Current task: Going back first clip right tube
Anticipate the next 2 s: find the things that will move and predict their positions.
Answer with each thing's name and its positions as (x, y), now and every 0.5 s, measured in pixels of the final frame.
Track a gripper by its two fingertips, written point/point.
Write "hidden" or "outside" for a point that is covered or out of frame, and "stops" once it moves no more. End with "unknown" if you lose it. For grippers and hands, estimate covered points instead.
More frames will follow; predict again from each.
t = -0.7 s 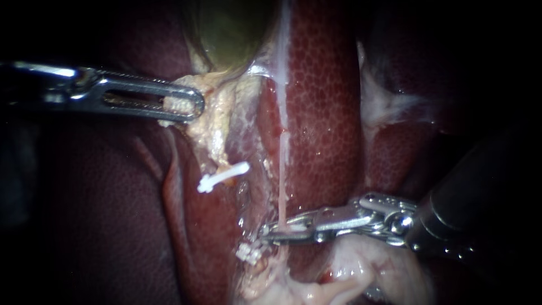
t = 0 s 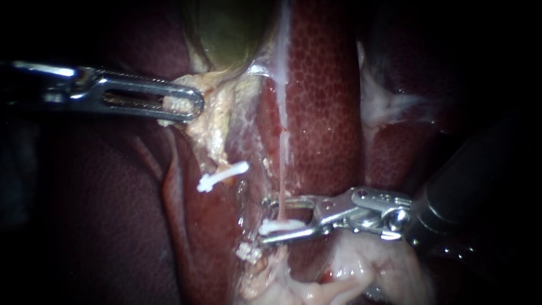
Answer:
white clip: (223, 176) (220, 175) (224, 175) (243, 176) (256, 175)
green gallbladder with pale duct: (224, 64) (224, 63) (225, 63) (231, 65) (237, 69)
left gripper: (203, 105)/(201, 108) (201, 103)/(198, 107) (205, 103)/(202, 107) (227, 108)/(224, 111) (249, 128)/(246, 133)
right gripper: (263, 202)/(261, 242) (302, 171)/(302, 217) (335, 142)/(336, 197) stops

